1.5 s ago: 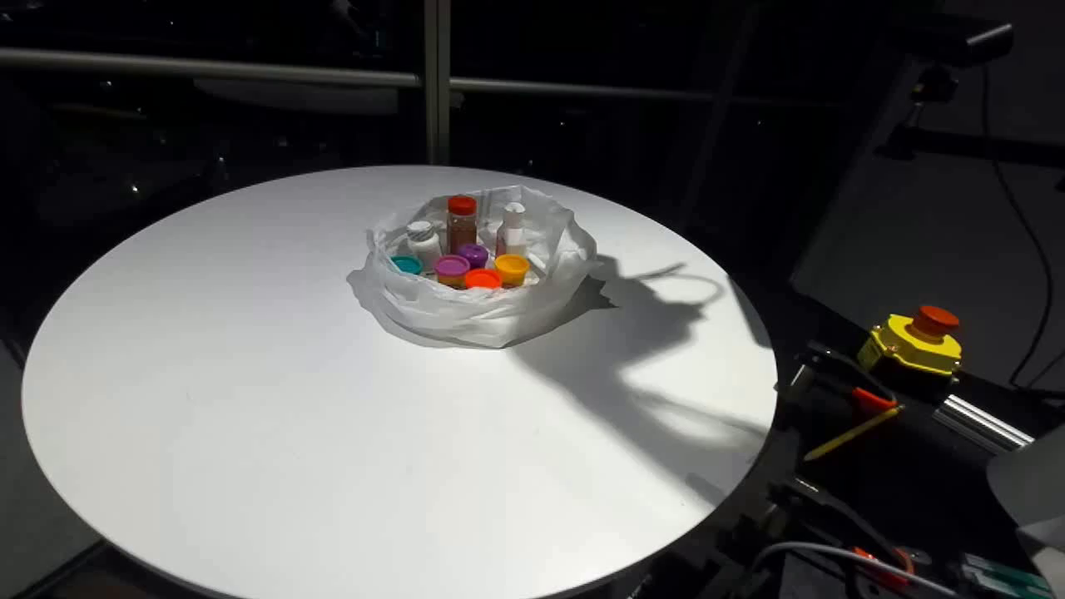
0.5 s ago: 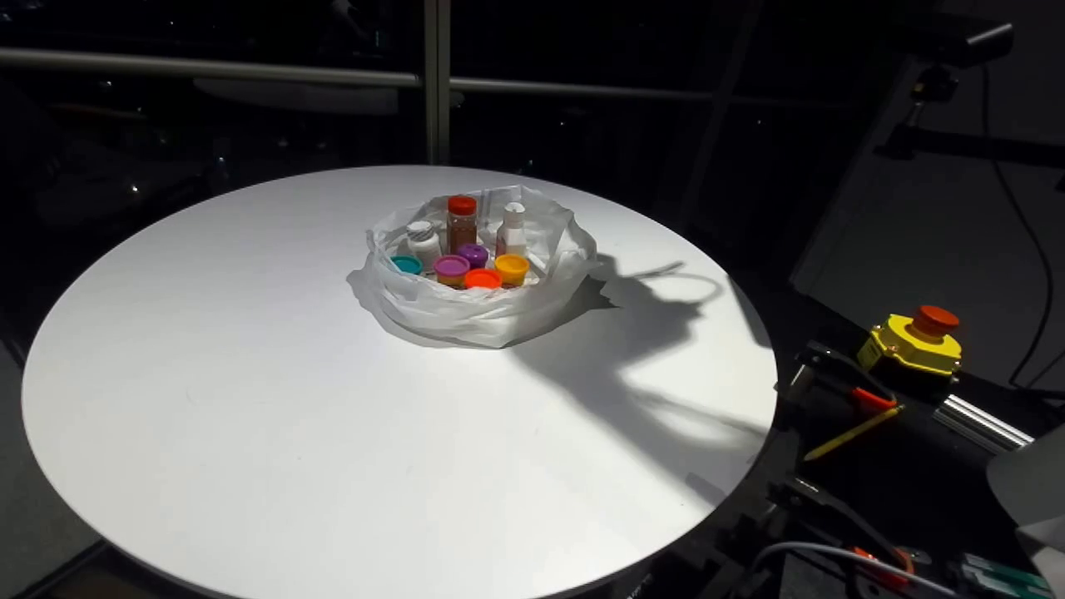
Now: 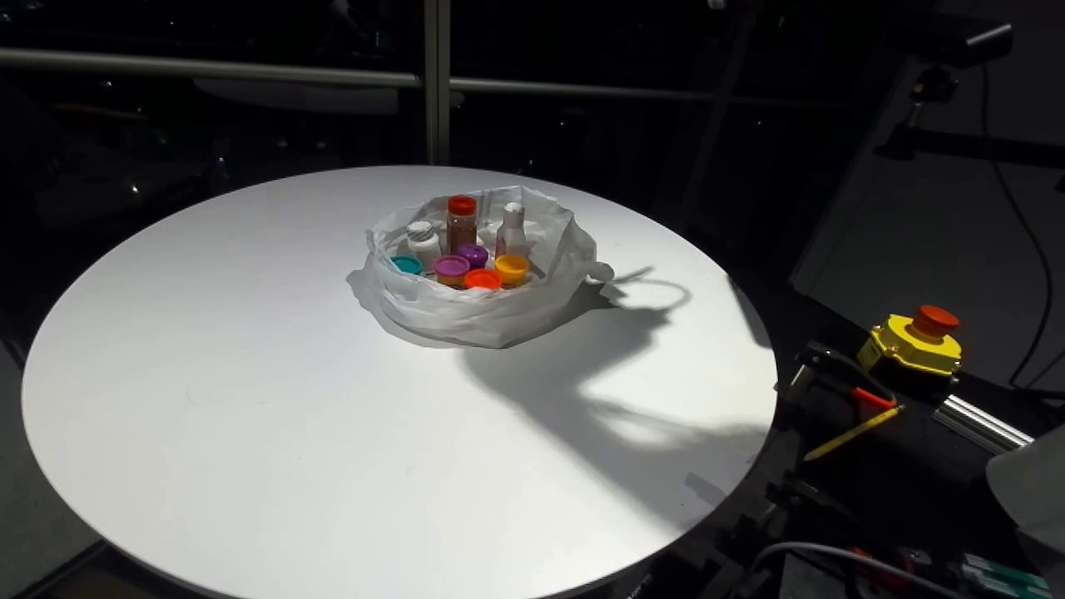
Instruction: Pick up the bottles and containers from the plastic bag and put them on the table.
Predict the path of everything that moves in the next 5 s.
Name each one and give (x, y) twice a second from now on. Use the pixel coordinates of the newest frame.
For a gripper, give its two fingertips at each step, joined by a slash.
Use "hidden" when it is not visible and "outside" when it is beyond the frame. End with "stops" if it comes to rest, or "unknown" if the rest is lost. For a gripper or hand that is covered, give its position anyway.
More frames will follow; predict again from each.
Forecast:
white bottle with red label: (511, 238) (511, 238) (511, 238) (511, 238) (511, 238) (512, 238) (523, 181) (601, 155) (636, 203) (626, 246) (625, 246)
gripper: (754, 55)/(714, 44) (630, 152)/(579, 157) (570, 191)/(520, 202) (546, 194)/(497, 207) (542, 209)/(501, 220) (529, 221)/(510, 225) (533, 161)/(513, 164) (630, 124)/(610, 127) (657, 190)/(638, 190) (643, 231)/(623, 230) (645, 169)/(600, 172)

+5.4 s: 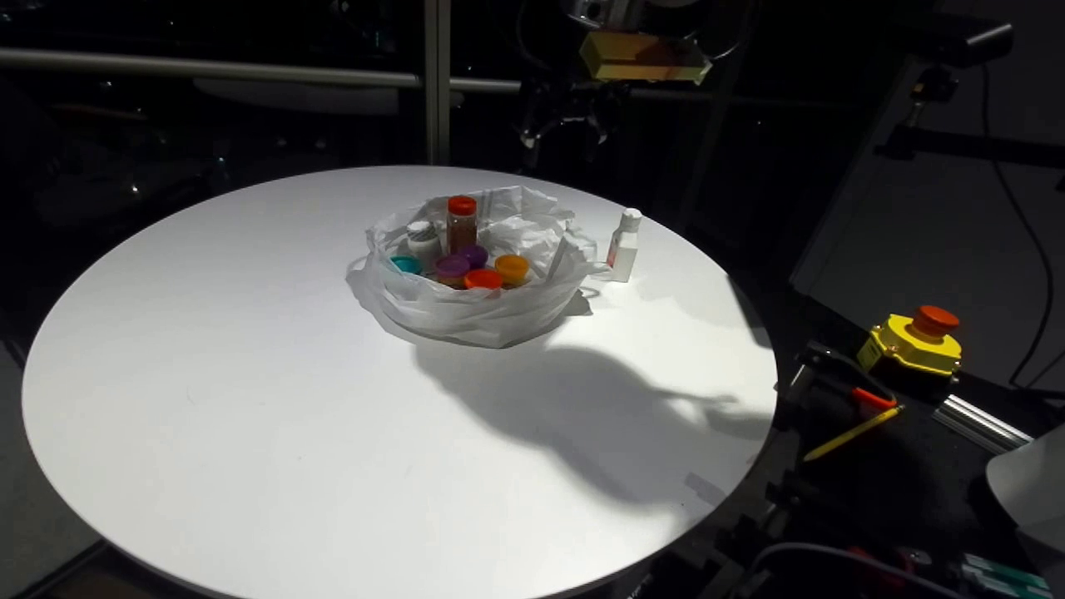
spice jar with red cap: (461, 230) (461, 230) (461, 230) (461, 230) (461, 230) (464, 230) (490, 222) (536, 208) (582, 194) (611, 209) (629, 243)
gripper: (586, 156)/(533, 162) (511, 199)/(456, 209) (473, 191)/(419, 199) (483, 190)/(429, 196) (492, 198)/(438, 204) (488, 215)/(449, 217) (478, 211)/(449, 212) (494, 147)/(464, 150) (577, 149)/(546, 156) (669, 214)/(642, 221) (675, 258)/(652, 264)

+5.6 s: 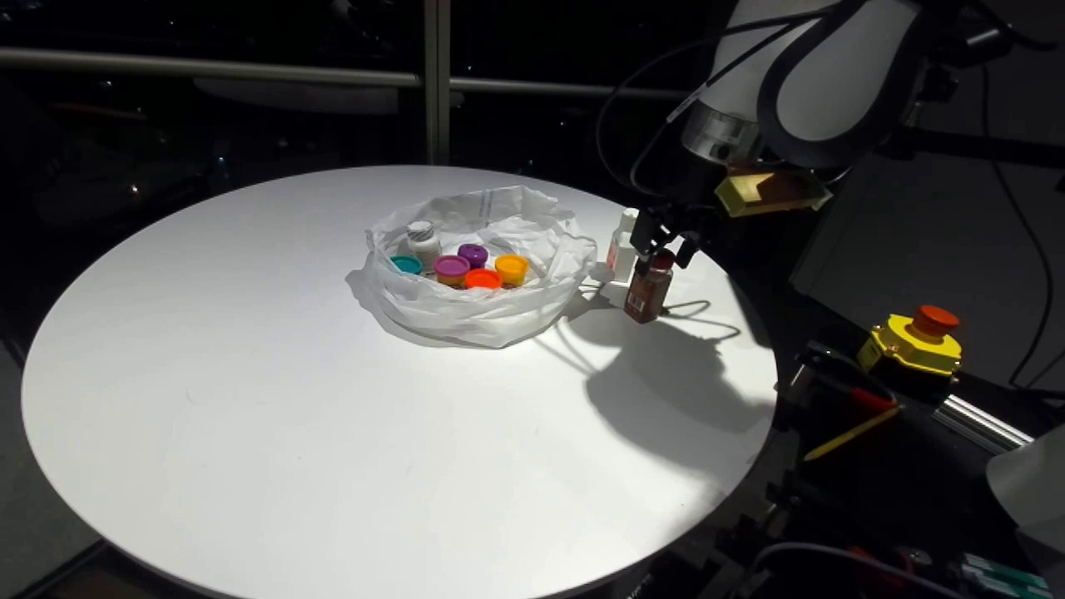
play dough tub with yellow-orange lid: (511, 275) (511, 275) (511, 275) (511, 275) (511, 275) (511, 275) (512, 275) (514, 270) (523, 261) (560, 264) (597, 268)
gripper: (676, 264)/(641, 273) (644, 216)/(601, 233) (577, 214)/(544, 250) (548, 237)/(524, 276) (537, 233)/(514, 269) (543, 246)/(521, 278) (535, 251)/(512, 282) (520, 257)/(503, 282) (515, 226)/(500, 244) (546, 175)/(524, 194) (618, 235)/(596, 255)

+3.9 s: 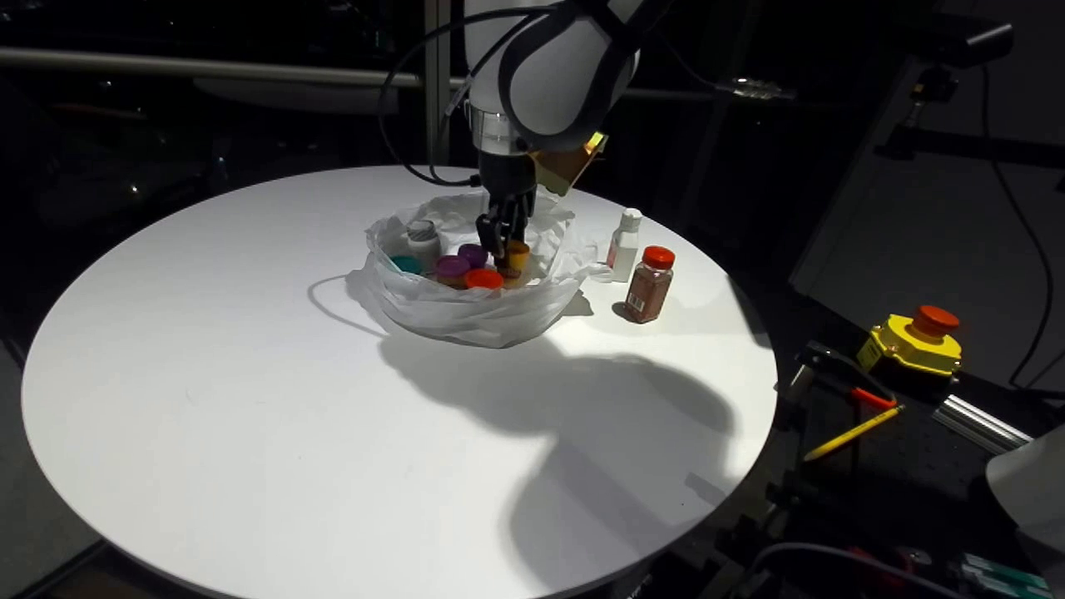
play dough tub with yellow-orange lid: (513, 260) (550, 263) (587, 267) (612, 275) (609, 290) (607, 304) stops
gripper: (515, 247)/(502, 265) (527, 173)/(506, 190) (611, 221)/(589, 243) (626, 273)/(605, 288) (619, 285)/(596, 302) (599, 253)/(563, 287) (567, 213)/(519, 242) (538, 233)/(488, 259) (529, 264)/(480, 287) (515, 271)/(466, 292) (504, 273)/(455, 292)

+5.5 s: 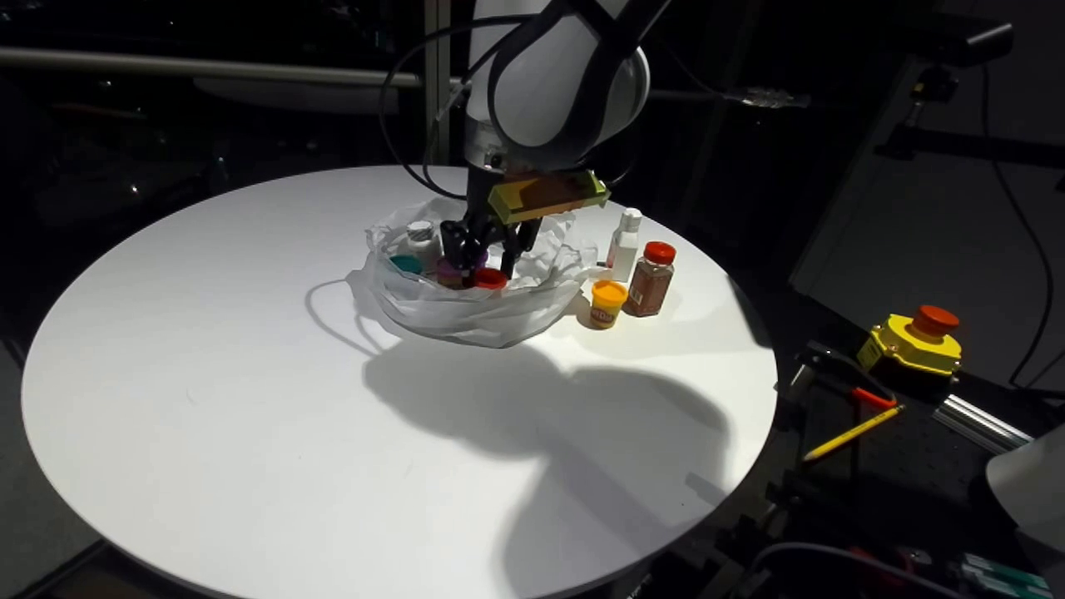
play dough tub with red lid: (486, 289) (477, 256) (503, 268) (545, 303) (587, 338) stops
gripper: (504, 276)/(469, 287) (501, 264)/(472, 273) (493, 185)/(457, 198) (573, 250)/(542, 270) (599, 320)/(572, 337) (599, 321)/(561, 345) (553, 246)/(503, 272) (535, 212)/(503, 247) (531, 214)/(511, 249) (521, 239)/(504, 274) (498, 244)/(479, 279)

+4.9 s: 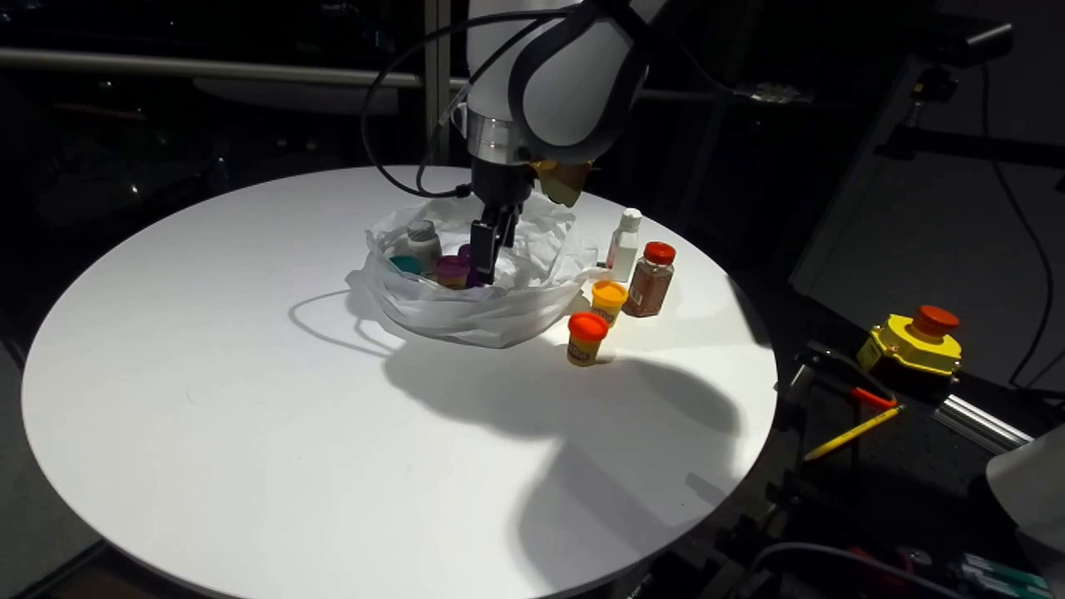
purple container: (473, 266) (473, 266) (473, 266) (473, 266) (468, 263) (474, 248) (495, 223) (510, 273) (524, 335) (517, 368) (516, 371)
gripper: (504, 246)/(486, 280) (489, 240)/(469, 273) (493, 243)/(475, 276) (488, 246)/(472, 276) (480, 255)/(470, 273) (477, 237)/(466, 254) (510, 209)/(495, 225) (553, 254)/(540, 277) (547, 322)/(534, 347) (535, 355)/(522, 383) (513, 283)/(482, 329)

